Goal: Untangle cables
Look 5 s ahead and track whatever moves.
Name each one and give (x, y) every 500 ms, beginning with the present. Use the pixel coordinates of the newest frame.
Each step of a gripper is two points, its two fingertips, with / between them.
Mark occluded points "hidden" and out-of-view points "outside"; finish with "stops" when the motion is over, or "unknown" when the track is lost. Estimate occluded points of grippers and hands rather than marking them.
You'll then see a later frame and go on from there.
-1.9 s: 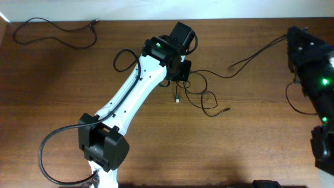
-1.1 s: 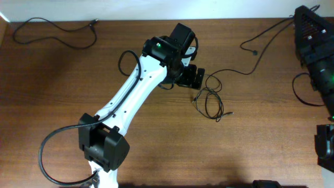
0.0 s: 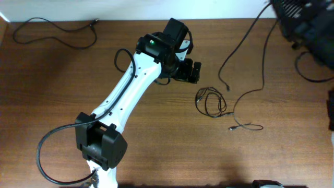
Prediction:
long black cable: (253, 70) (247, 99) (246, 114) (242, 112) (240, 111) (237, 105) (233, 99) (229, 91) (228, 86) (228, 84) (224, 79)
robot's left gripper: (172, 74)/(197, 77) (176, 66)/(200, 69) (200, 61)/(212, 67) (213, 65)/(223, 77) (218, 71)/(218, 71) (215, 70)/(215, 70) (216, 59)/(216, 59) (218, 50)/(218, 50) (225, 43)/(225, 43) (226, 40)/(226, 40) (182, 40)/(197, 41)
robot's right gripper: outside (253, 63)/(253, 63) (240, 60)/(240, 60) (227, 58)/(227, 58) (220, 58)/(220, 58) (219, 47)/(235, 65) (240, 56)/(258, 71) (233, 70)/(248, 62) (228, 60)/(238, 52) (232, 57)/(232, 57) (235, 50)/(235, 50)

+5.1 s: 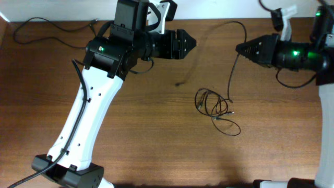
long black cable: (223, 78) (224, 78) (219, 84) (215, 88) (213, 87) (211, 87) (211, 86) (213, 81) (209, 72) (201, 60) (188, 47)
thin looped black cable: (211, 103) (211, 103) (211, 103) (211, 103) (211, 103) (211, 103) (211, 103) (211, 103) (209, 103) (206, 103) (203, 103)
robot's left gripper: (176, 42)/(194, 42) (195, 56)/(212, 66) (216, 56)/(227, 74) (223, 59)/(233, 74) (221, 61)/(226, 67) (223, 58)/(227, 63) (226, 59)/(226, 60) (227, 48)/(227, 48) outside outside outside
robot's right gripper: (237, 48)/(237, 48) (240, 48)/(240, 48) (241, 53)/(241, 54) (232, 54)/(232, 54) (232, 54)/(232, 54) (233, 54)/(233, 54) (233, 54)/(233, 54) (232, 41)/(245, 64) (231, 50)/(247, 70) (234, 50)/(250, 70) (242, 58)/(264, 77)

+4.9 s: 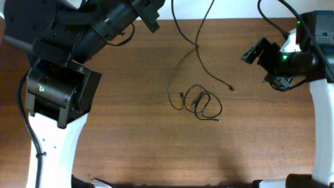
long black cable: (194, 51) (163, 32) (143, 33) (133, 40) (94, 48) (81, 53) (70, 60) (60, 64) (58, 67) stops
robot's left gripper: outside outside outside outside (55, 3)/(59, 3) (46, 21)/(46, 21) (19, 47)/(19, 47) outside/(2, 62) outside/(11, 60) (49, 49)/(69, 42) (72, 63)/(88, 49)

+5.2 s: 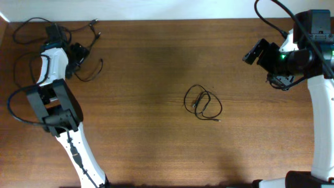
long black cable: (58, 67) (58, 67) (56, 69) (52, 72) (50, 75) (50, 75) (47, 71) (46, 71) (49, 73) stops
robot's left gripper: (71, 73)/(84, 56) (63, 74)/(73, 62) (63, 70)/(68, 67) (49, 76)/(52, 75) (42, 78)/(52, 74) (39, 78)/(60, 68) (36, 53)/(59, 40) (32, 62)/(55, 47) (56, 73)/(76, 63) (78, 57)/(90, 53) (80, 46)/(80, 46)

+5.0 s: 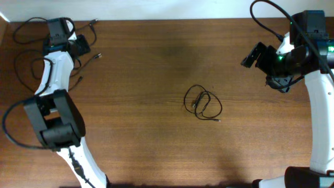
robot's left gripper: (80, 46)/(80, 46) (85, 56)/(85, 56) (88, 62)/(88, 62) (83, 65)/(83, 65) (84, 38)/(101, 34) (139, 66)/(157, 64) (148, 76)/(171, 78) (137, 74)/(160, 73) stops
robot's right gripper: (242, 63)/(266, 81) (242, 63)/(266, 81) (242, 63)/(266, 81) (242, 63)/(266, 81) (242, 64)/(265, 81) (229, 70)/(255, 81) (221, 85)/(246, 94) (199, 105)/(210, 108) (201, 105)/(207, 108) stops

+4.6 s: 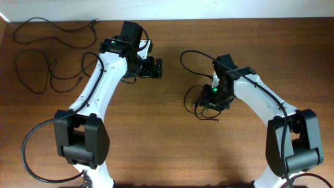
thin looped black cable: (203, 103) (202, 103) (201, 102) (194, 93) (188, 81) (192, 78) (209, 74) (218, 75) (212, 79) (207, 81) (206, 83)
robot's left gripper: (137, 74)/(160, 73) (137, 74)/(160, 73) (137, 74)/(160, 73) (137, 74)/(160, 73) (138, 74)/(161, 73) (138, 74)/(161, 73) (138, 74)/(161, 74) (141, 74)/(164, 73) (170, 73)/(186, 77) (194, 59)/(201, 72) (202, 62)/(203, 67)
robot's right gripper: (201, 104)/(207, 106) (201, 104)/(206, 106) (202, 104)/(204, 105) (198, 101)/(198, 101) (201, 77)/(201, 77) (211, 72)/(211, 72) (234, 78)/(234, 78) (229, 62)/(229, 62) (224, 66)/(224, 66) (217, 70)/(217, 70) (217, 71)/(217, 71)

